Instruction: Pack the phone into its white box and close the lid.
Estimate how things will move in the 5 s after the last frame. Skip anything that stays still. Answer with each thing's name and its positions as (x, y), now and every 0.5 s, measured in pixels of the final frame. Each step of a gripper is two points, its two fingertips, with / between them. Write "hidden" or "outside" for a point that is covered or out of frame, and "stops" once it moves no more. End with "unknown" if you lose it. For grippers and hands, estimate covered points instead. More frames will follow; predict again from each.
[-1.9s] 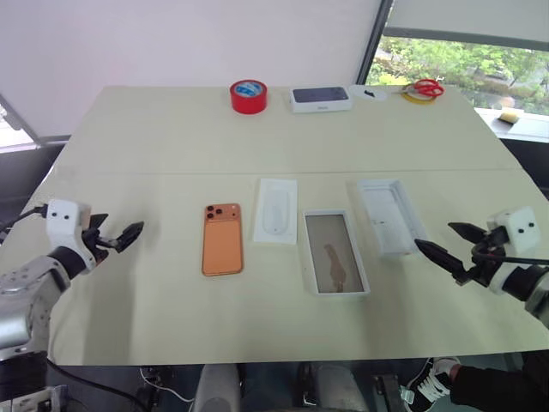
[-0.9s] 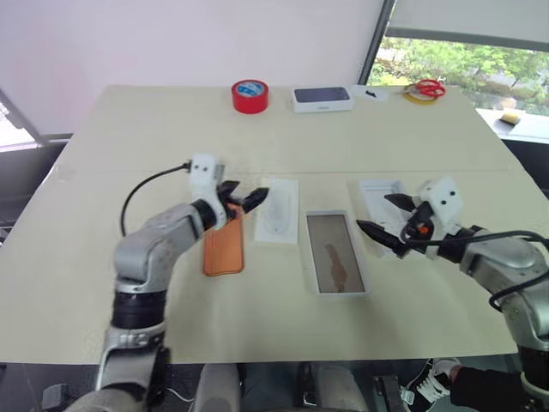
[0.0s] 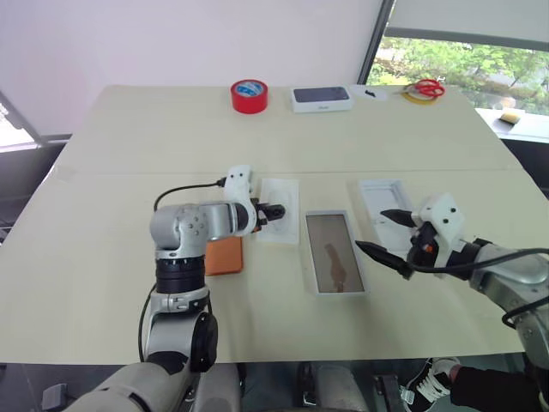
white insert tray: (276, 210) (278, 210) (273, 205) (268, 191) (268, 188) (276, 196) (282, 208) (286, 215) (288, 221) (288, 221) (303, 220)
white box base with brown interior: (335, 252) (335, 252) (335, 252) (339, 252) (326, 244) (310, 233) (297, 224) stops
left gripper: (284, 210)/(271, 215) (274, 215)/(268, 216) (260, 205)/(259, 208) (253, 189)/(252, 192) (252, 187)/(251, 189) (260, 195)/(258, 198) (267, 205)/(263, 211) (260, 198)/(253, 204) (244, 202)/(228, 201) (234, 233)/(219, 216) (237, 235)/(222, 219)
right gripper: (355, 242)/(380, 213) (349, 254)/(370, 221) (337, 303)/(347, 261) (332, 299)/(336, 285) (329, 280)/(333, 270) (332, 258)/(339, 240) (335, 240)/(343, 215) (324, 225)/(329, 212) (308, 207)/(311, 204) (287, 213)/(290, 210) (299, 220)/(302, 217)

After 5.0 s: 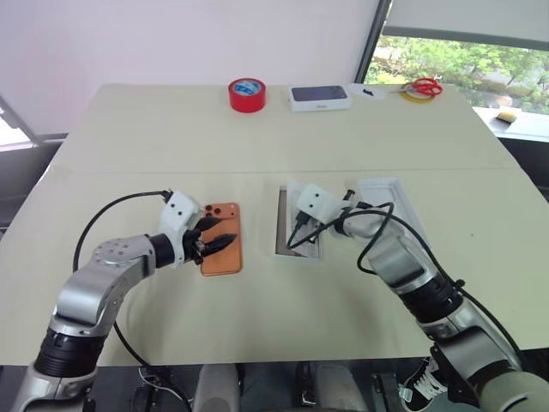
orange phone: (222, 239) (222, 239) (222, 239) (222, 239) (222, 239) (222, 239) (222, 239) (222, 239) (229, 238) (233, 237) (237, 231)
left gripper: (237, 235)/(222, 219) (238, 236)/(223, 219) (239, 236)/(224, 220) (239, 236)/(225, 220) (241, 238)/(227, 222) (247, 247)/(233, 228) (227, 230)/(210, 219) (227, 232)/(207, 234) (236, 232)/(215, 240) (242, 234)/(228, 240) (247, 230)/(239, 235)
right gripper: (299, 220)/(302, 217) (290, 223)/(292, 220) (280, 226)/(283, 224) (276, 227)/(278, 225) (285, 225)/(288, 223) (296, 229)/(299, 226) (287, 232)/(289, 229) (253, 237)/(255, 234) (247, 239)/(249, 236) (251, 239)/(253, 236) (260, 236)/(261, 232)

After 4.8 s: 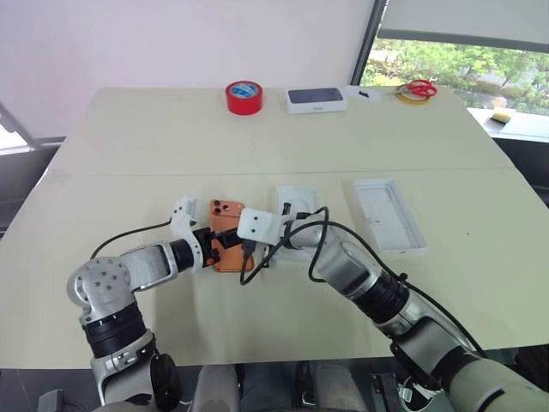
orange phone: (231, 236) (247, 224) (262, 213) (286, 212) (304, 219) (304, 222) (304, 223) (313, 228) (342, 257) (352, 268) (354, 271)
white insert tray: (298, 223) (300, 223) (302, 223) (303, 223) (303, 223) (303, 223) (303, 223) (312, 228) (342, 257) (352, 268) (354, 271)
white box base with brown interior: (298, 225) (300, 225) (302, 225) (303, 225) (303, 225) (303, 225) (303, 225) (312, 230) (342, 259) (353, 270) (354, 272)
left gripper: (243, 235)/(234, 239) (253, 223)/(246, 227) (263, 211)/(258, 215) (284, 209)/(280, 212) (311, 208)/(294, 213) (284, 206)/(271, 211) (270, 215)/(266, 218) (288, 226)/(286, 229) (316, 256)/(314, 258) (309, 249)/(307, 251) (296, 238)/(294, 240)
right gripper: (250, 239)/(251, 236) (275, 230)/(277, 227) (300, 221)/(302, 218) (341, 224)/(344, 222) (367, 232)/(369, 229) (361, 229)/(363, 227) (343, 224)/(345, 222) (337, 231)/(339, 228) (366, 256)/(368, 253) (382, 245)/(396, 233) (376, 216)/(401, 205)

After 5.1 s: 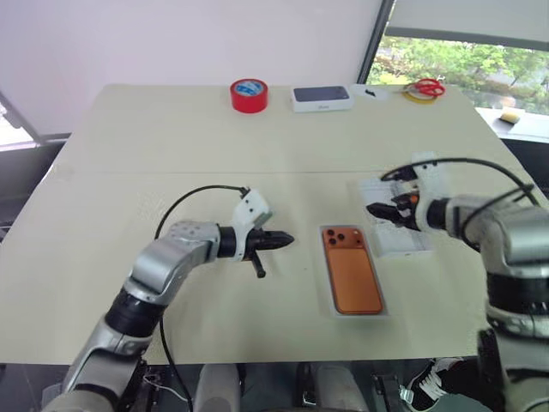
white box lid with orange phone picture: (395, 216) (396, 216) (401, 212) (343, 175) (334, 206) (325, 236) (329, 254) (335, 258) (343, 260) (354, 263) (355, 267)
left gripper: (294, 239)/(293, 240) (293, 241)/(291, 243) (292, 241)/(290, 243) (268, 210)/(266, 212) (286, 222)/(285, 225) (305, 235)/(303, 237) (323, 240)/(321, 243) (307, 238)/(305, 240) (305, 245)/(303, 247) (322, 254)/(320, 257) (328, 249)/(326, 252)
right gripper: (366, 207)/(390, 201) (363, 218)/(379, 217) (375, 215)/(378, 212) (330, 173)/(335, 175) (336, 193)/(343, 197) (342, 213)/(350, 219) (367, 221)/(376, 227) (376, 234)/(381, 235) (374, 247)/(376, 245) (377, 257)/(379, 255) (376, 269)/(378, 267)

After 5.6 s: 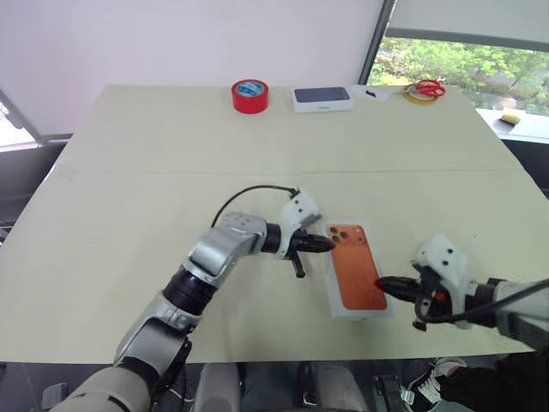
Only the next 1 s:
left gripper: (335, 244)/(334, 246) (321, 239)/(319, 241) (234, 211)/(232, 214)
right gripper: (375, 283)/(377, 281) (369, 287)/(371, 284) (402, 223)/(404, 221)

